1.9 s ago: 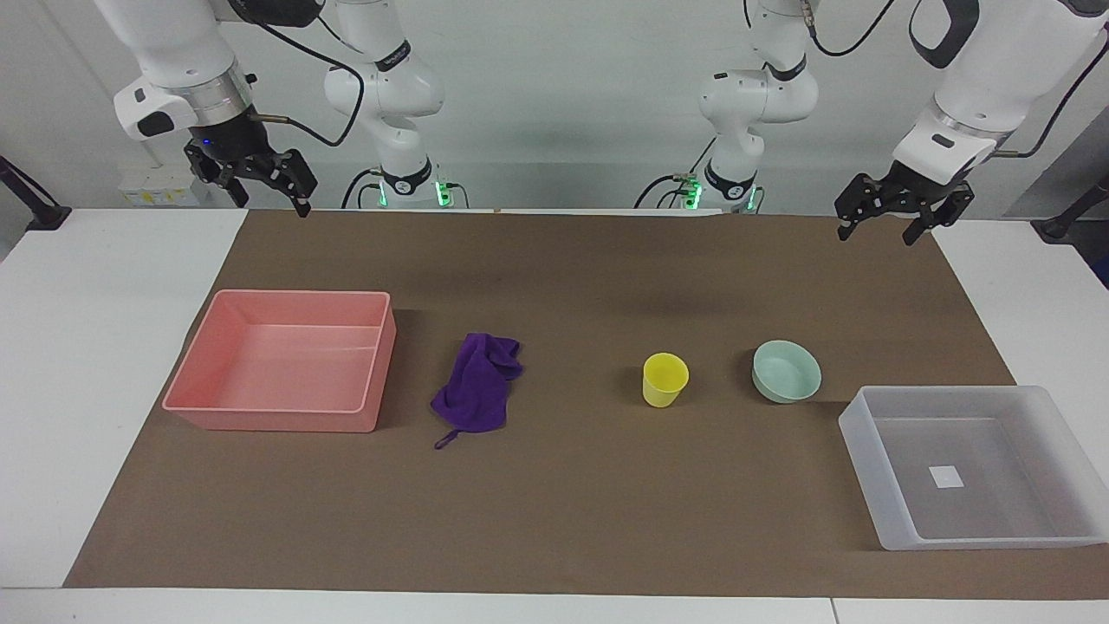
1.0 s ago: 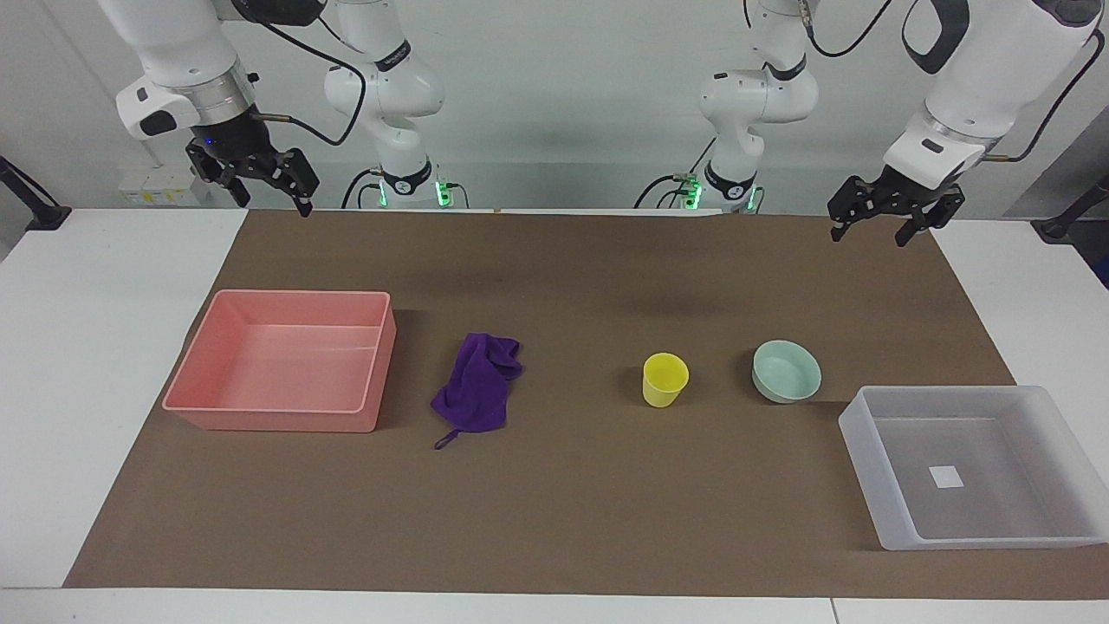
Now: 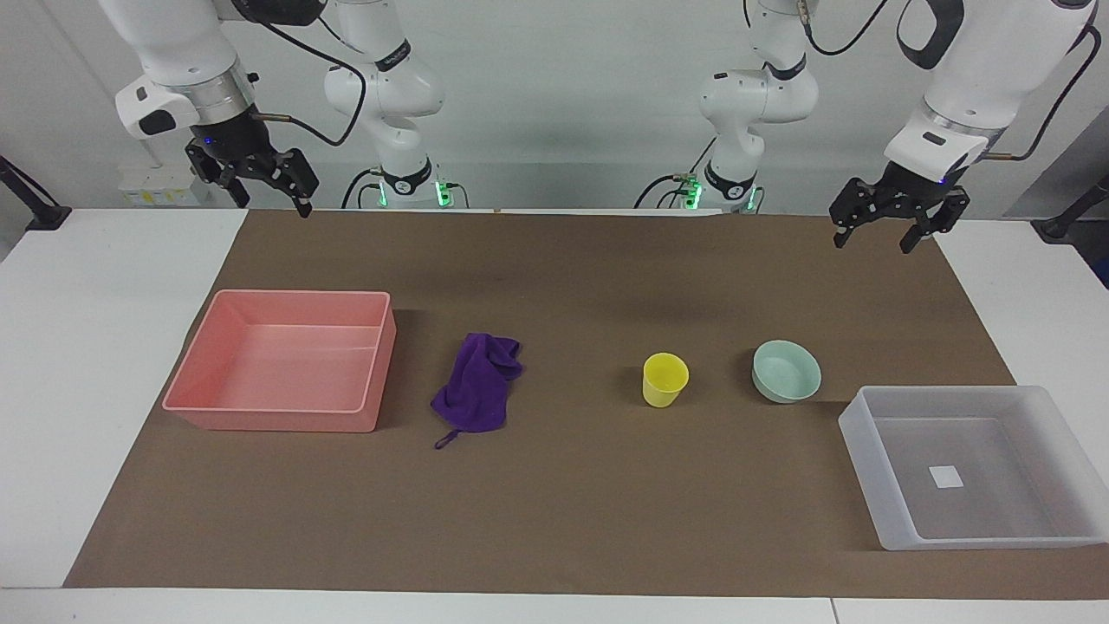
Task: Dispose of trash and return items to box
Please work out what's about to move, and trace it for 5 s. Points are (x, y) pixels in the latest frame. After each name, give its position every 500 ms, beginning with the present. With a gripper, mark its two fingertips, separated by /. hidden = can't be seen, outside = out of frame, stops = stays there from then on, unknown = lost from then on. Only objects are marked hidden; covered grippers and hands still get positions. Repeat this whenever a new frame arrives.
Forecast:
purple cloth: (478, 383) (478, 383) (478, 383) (478, 383) (478, 383) (478, 383) (478, 384) (476, 387) (471, 384) (452, 375) (425, 350)
mint green bowl: (787, 371) (787, 371) (787, 371) (787, 371) (787, 371) (787, 371) (787, 372) (791, 374) (816, 372) (896, 393) (968, 450)
robot's left gripper: (843, 243)/(904, 247) (839, 248)/(900, 253) (838, 253)/(899, 258) (825, 288)/(883, 293) (802, 338)/(854, 341) (800, 365)/(850, 367) (798, 383)/(843, 383) (814, 385)/(819, 385) (843, 376)/(845, 376) (923, 390)/(925, 389) (1011, 448)/(1013, 448)
robot's right gripper: (246, 203)/(305, 212) (246, 203)/(304, 212) (247, 204)/(306, 213) (248, 213)/(306, 222) (285, 264)/(343, 272) (367, 316)/(421, 323) (451, 367)/(501, 371) (465, 377)/(511, 379) (465, 376)/(484, 377) (451, 359)/(455, 359) (418, 329)/(422, 330)

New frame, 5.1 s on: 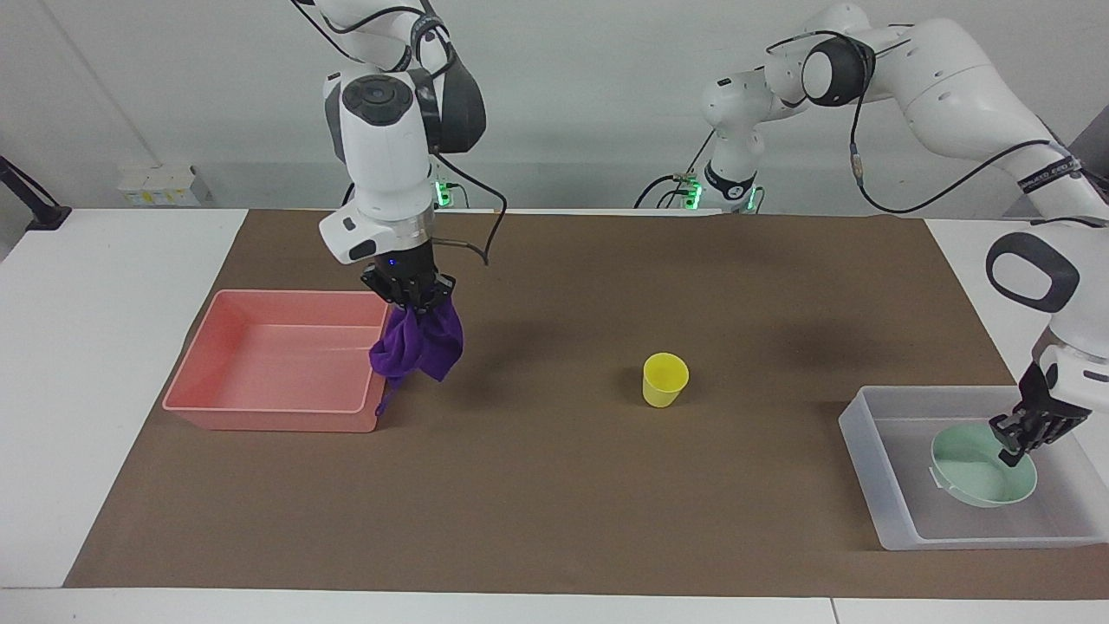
purple cloth: (418, 341) (378, 305) (292, 295) (276, 327) (293, 346) (300, 356) stops
mint green bowl: (982, 466) (991, 487) (976, 481) (960, 476) stops
yellow cup: (664, 380) (664, 380) (664, 380) (664, 380) (664, 380) (664, 380) (664, 380) (664, 380) (664, 380) (672, 381) (773, 406)
robot's left gripper: (1013, 462)/(1015, 462) (1018, 481)/(1020, 480) (999, 477)/(1000, 477) (988, 470)/(1000, 466) (999, 432)/(1030, 425) (896, 390)/(950, 389) (769, 380)/(827, 385) (675, 365)/(725, 372) (668, 374)/(704, 379) (688, 387)/(690, 387) (791, 408)/(793, 407)
robot's right gripper: (412, 318)/(416, 319) (372, 277)/(376, 278) (270, 276)/(274, 276) (258, 311)/(261, 311) (284, 335)/(287, 335) (275, 335)/(298, 338) (264, 331)/(309, 335) (249, 306)/(304, 310) (224, 253)/(285, 258) (207, 210)/(270, 215) (219, 213)/(282, 218)

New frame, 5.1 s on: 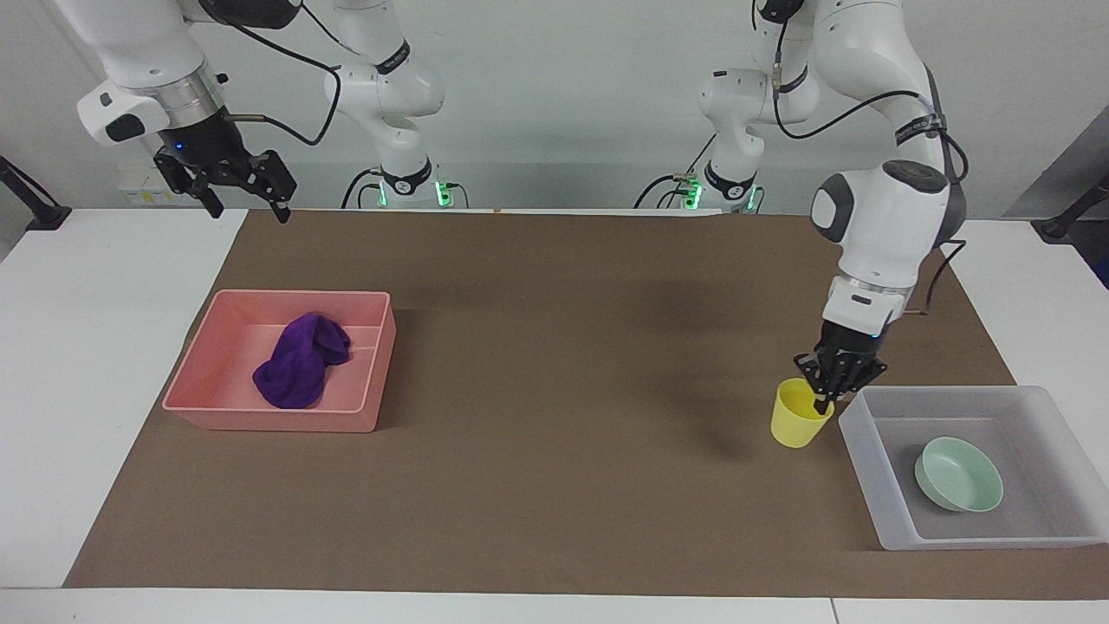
yellow cup: (799, 413) (942, 428) (976, 438) (976, 443) (962, 440) (972, 459) stops
robot's left gripper: (826, 412)/(828, 412) (967, 422)/(969, 422) (1006, 430)/(1008, 430) (1007, 442)/(1009, 442) (984, 439)/(986, 439) (978, 441)/(999, 437) (967, 434)/(1022, 427) (907, 371)/(970, 372) (851, 295)/(916, 302) (839, 249)/(903, 257) (838, 243)/(902, 250)
robot's right gripper: (221, 213)/(283, 217) (241, 213)/(305, 216) (247, 214)/(310, 218) stops

